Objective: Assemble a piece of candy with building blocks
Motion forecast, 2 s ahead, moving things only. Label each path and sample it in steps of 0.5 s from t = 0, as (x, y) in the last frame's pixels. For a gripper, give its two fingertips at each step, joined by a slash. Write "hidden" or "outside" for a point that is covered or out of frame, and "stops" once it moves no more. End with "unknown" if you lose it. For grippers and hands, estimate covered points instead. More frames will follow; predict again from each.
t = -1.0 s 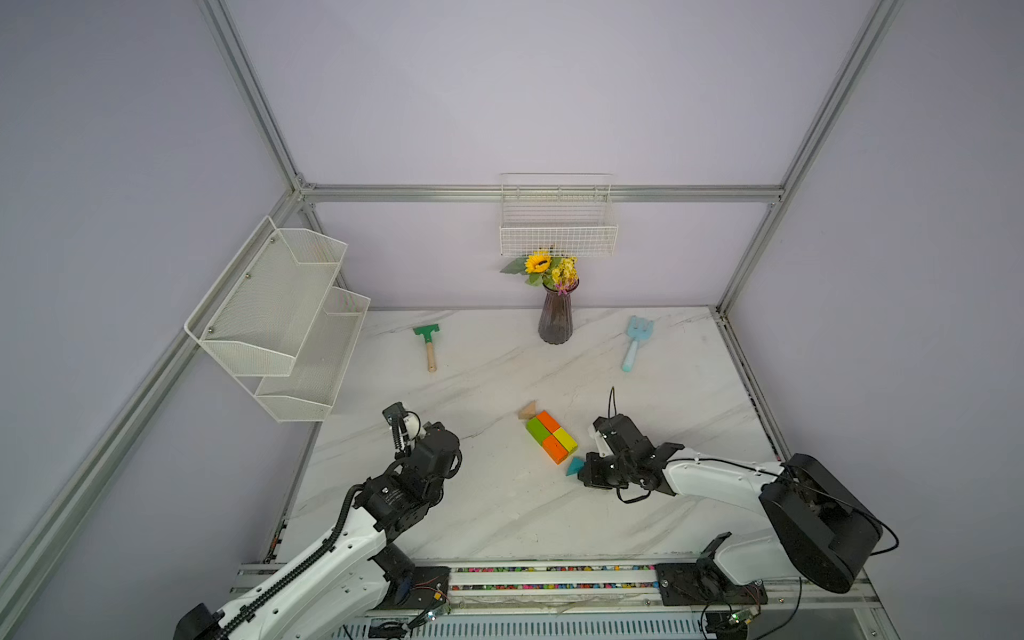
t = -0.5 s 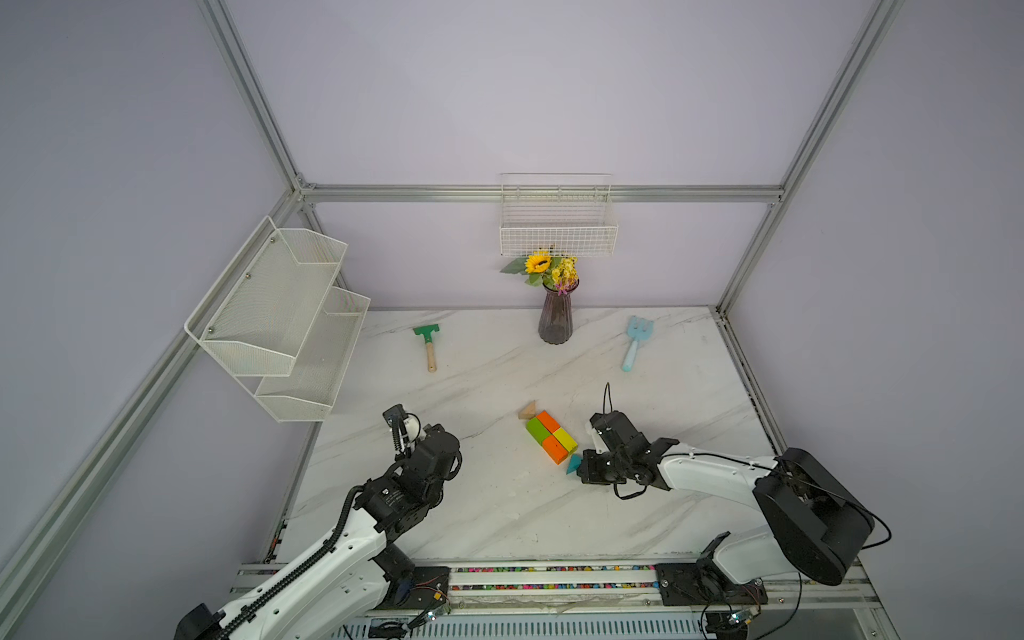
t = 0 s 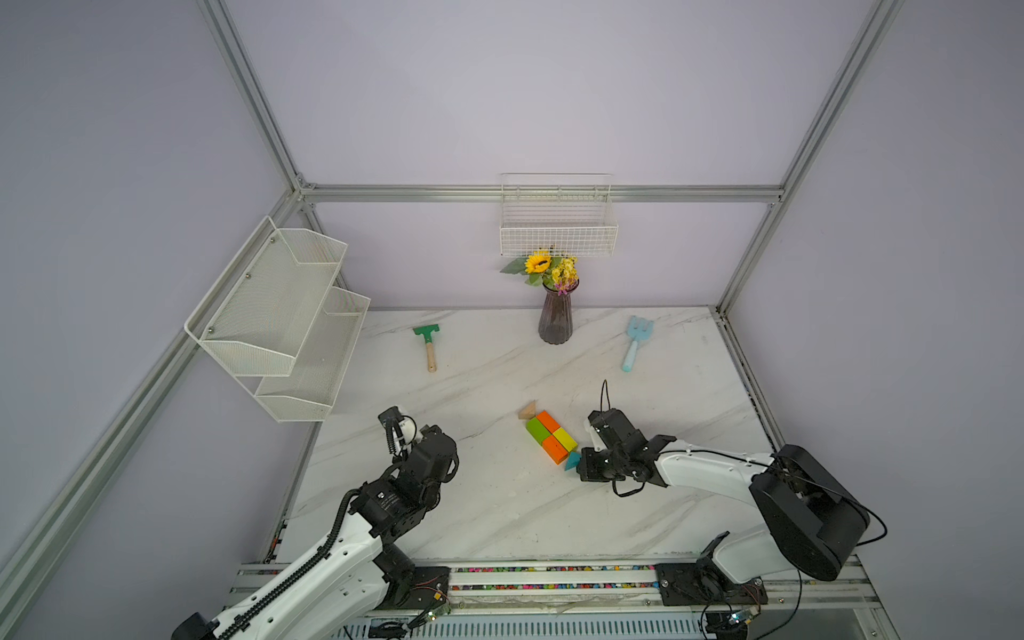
robot's left gripper: (428, 428)/(429, 427) (428, 428)/(429, 428) (427, 429)/(428, 429) (387, 416)/(423, 400) (390, 409)/(432, 406)
robot's right gripper: (579, 469)/(580, 469) (582, 468)/(583, 468) (583, 464)/(584, 464) (607, 412)/(627, 415) (697, 386)/(738, 407)

